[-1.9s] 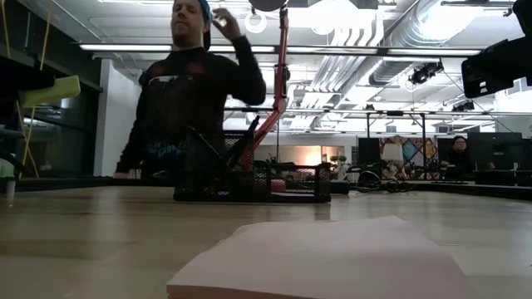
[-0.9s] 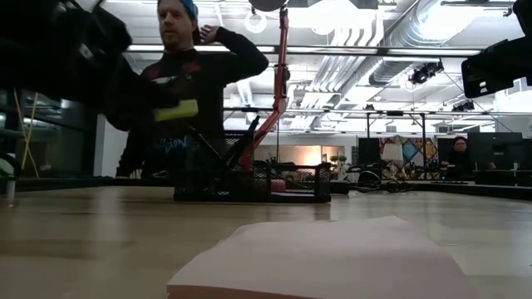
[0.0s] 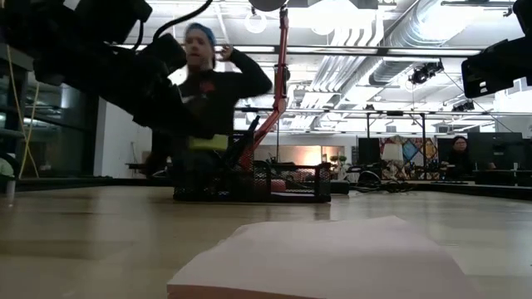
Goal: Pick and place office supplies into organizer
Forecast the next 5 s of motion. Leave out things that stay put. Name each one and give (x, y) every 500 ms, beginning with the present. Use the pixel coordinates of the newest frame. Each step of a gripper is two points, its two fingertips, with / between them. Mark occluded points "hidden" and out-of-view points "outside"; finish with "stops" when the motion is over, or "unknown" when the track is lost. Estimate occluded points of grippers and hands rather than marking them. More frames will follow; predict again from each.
robot's left gripper: (215, 133)/(215, 133) (211, 139)/(212, 139) (211, 138)/(212, 138) (223, 106)/(221, 101) (194, 89)/(188, 82) (161, 84)/(154, 79) (166, 96)/(159, 92) (222, 83)/(199, 69) (279, 122)/(266, 116) (301, 141)/(296, 155) (320, 157)/(323, 180)

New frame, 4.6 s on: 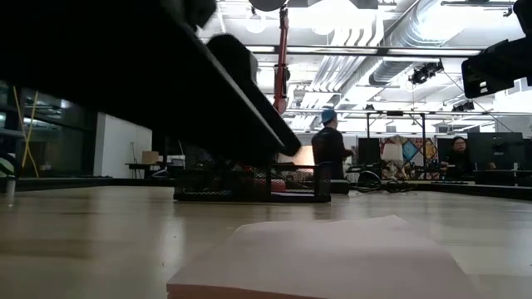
pink sticky note pad: (324, 262) (324, 262) (324, 262) (324, 262) (324, 262) (324, 262) (329, 249) (339, 216) (350, 183) (341, 161) (327, 142)
robot's left gripper: (309, 144)/(311, 161) (319, 160)/(322, 181) (324, 174)/(333, 209) (341, 151)/(360, 167) (351, 177)/(379, 214) (344, 185)/(383, 222) (346, 207)/(391, 259) (350, 219)/(379, 255) (351, 187)/(378, 203) (350, 136)/(373, 134) (330, 94)/(346, 88)

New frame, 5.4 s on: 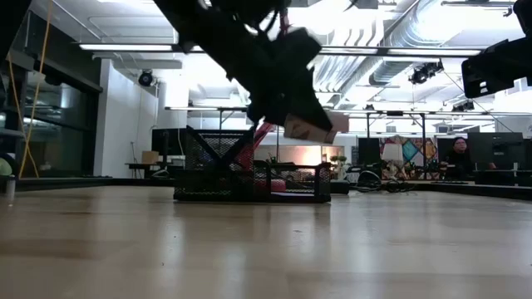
pink sticky note pad: (316, 126) (301, 140) (295, 143) (293, 164) (293, 190) stops
robot's left gripper: (310, 128)/(322, 124) (295, 141)/(305, 140) (288, 143)/(298, 144) (286, 141)/(303, 145) (288, 139)/(309, 141) (302, 80)/(324, 67) (215, 54)/(199, 22) (162, 88)/(135, 65) (146, 85)/(125, 66) (133, 83)/(112, 66) (130, 82)/(109, 58)

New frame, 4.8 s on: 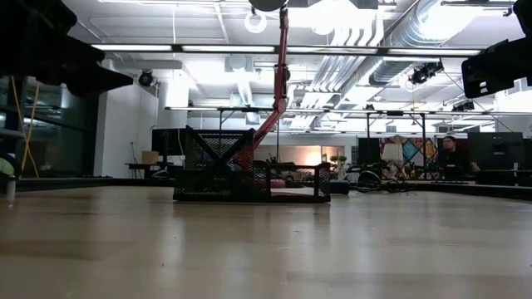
red-handled scissors: hidden hidden hidden hidden hidden hidden hidden hidden hidden (514, 226) (510, 197)
robot's right gripper: (497, 50)/(471, 61) (497, 49)/(471, 61) (503, 49)/(480, 70) outside/(515, 138) outside outside outside outside outside outside outside

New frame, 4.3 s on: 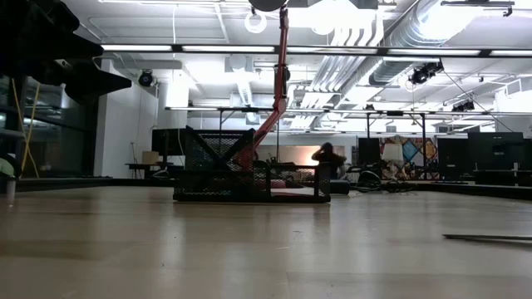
red-handled scissors: (515, 238) (511, 209) (507, 179) (467, 146) (403, 111) (336, 86) (298, 81) (278, 90) (273, 93) (271, 94) (270, 125)
robot's right gripper: outside outside outside outside (457, 96)/(457, 96) (361, 61)/(361, 61) (332, 70)/(330, 69) (308, 84)/(307, 83) (303, 61)/(301, 60) (297, 66)/(296, 65) (292, 88)/(291, 88)

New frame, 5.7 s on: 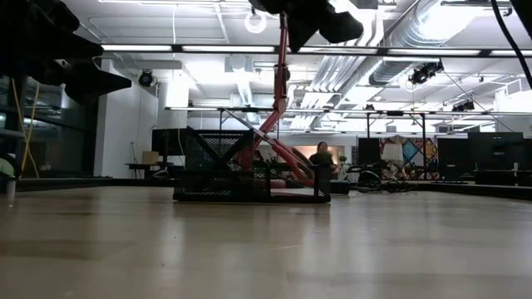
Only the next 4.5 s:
robot's right gripper: (294, 53)/(294, 53) (322, 34)/(322, 36) (302, 147)/(293, 144) (298, 89)/(293, 89) (306, 103)/(304, 102) (311, 143)/(308, 137) (305, 157)/(302, 148) (306, 154)/(304, 143) (306, 147)/(302, 146) (303, 139)/(298, 144)

